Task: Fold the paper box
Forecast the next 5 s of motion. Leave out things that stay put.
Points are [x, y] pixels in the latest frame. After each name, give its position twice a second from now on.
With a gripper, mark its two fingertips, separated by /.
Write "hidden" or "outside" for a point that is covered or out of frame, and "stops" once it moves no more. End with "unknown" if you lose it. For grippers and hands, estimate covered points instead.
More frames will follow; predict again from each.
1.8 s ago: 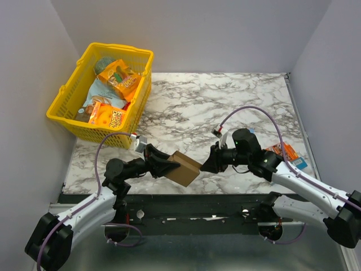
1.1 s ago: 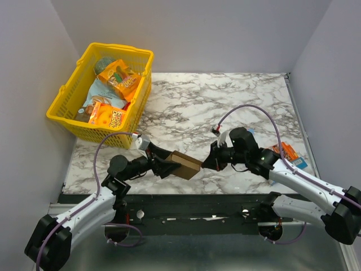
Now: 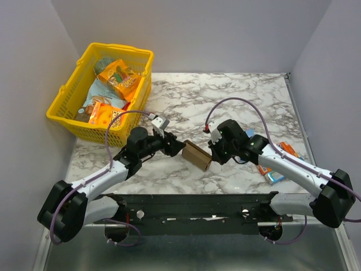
brown cardboard box: [197, 156] [196, 157] [196, 158] [197, 158] [199, 156] [201, 151] stops
robot's left gripper: [177, 137]/[186, 143] [180, 139]/[187, 145] [182, 142]/[187, 145] [185, 143]/[189, 146] [187, 144]/[191, 146] [181, 143]/[191, 151] [183, 135]/[189, 140] [187, 134]/[191, 137] [188, 134]/[190, 136] stops

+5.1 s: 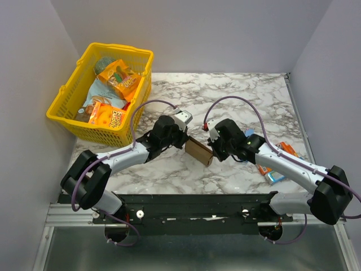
robot's right gripper: [214, 154]/[214, 154] [214, 154]/[214, 154] [215, 153]/[215, 153] [217, 151]/[217, 151] [217, 152]/[217, 152] [214, 151]/[214, 151] [214, 149]/[214, 149] [213, 149]/[213, 149] [212, 151]/[212, 151] [211, 156]/[211, 156] [208, 159]/[209, 159]

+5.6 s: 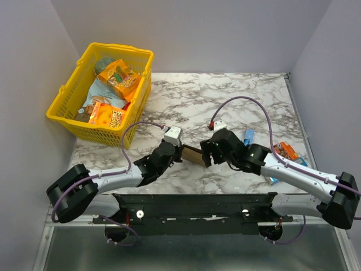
robot's right gripper: [203, 157]/[218, 150] [196, 164]/[207, 150] [202, 161]/[206, 155] [201, 160]/[208, 152] [207, 158]/[218, 151] [212, 157]/[217, 155] [213, 156]/[215, 155] [212, 155]/[212, 155] stops

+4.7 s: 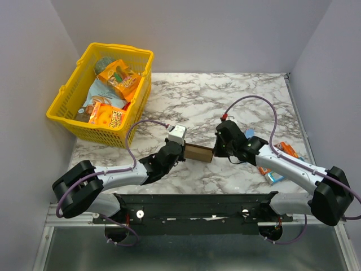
robot's right gripper: [213, 152]/[213, 152] [214, 152]/[214, 152] [214, 153]/[214, 153] [213, 156]/[223, 157] [213, 145]/[226, 151] [212, 145]/[222, 154] [212, 148]/[219, 155] [212, 148]/[216, 153] [212, 150]/[215, 153] [212, 150]/[220, 156] [210, 148]/[219, 158]

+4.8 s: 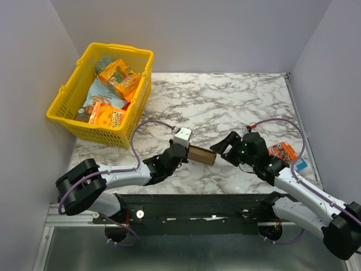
robot's right gripper: [211, 147]/[221, 155] [210, 150]/[217, 162] [209, 149]/[214, 162] [210, 147]/[214, 161] [210, 150]/[212, 159] [210, 149]/[211, 156] [210, 146]/[213, 154] [225, 144]/[230, 146] [220, 150]/[223, 150] [219, 150]/[221, 151] [219, 151]/[219, 151]

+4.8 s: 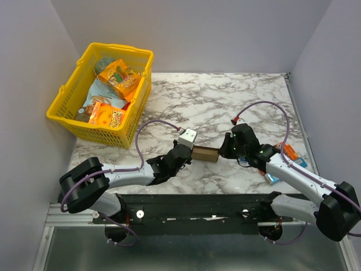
robot's left gripper: [190, 148]/[190, 148] [190, 148]/[190, 148] [190, 148]/[190, 148] [190, 148]/[190, 148] [189, 149]/[190, 149] [182, 149]/[191, 153] [178, 150]/[193, 159] [178, 139]/[191, 139] [184, 141]/[194, 140] [189, 140]/[195, 139] [192, 142]/[194, 142]

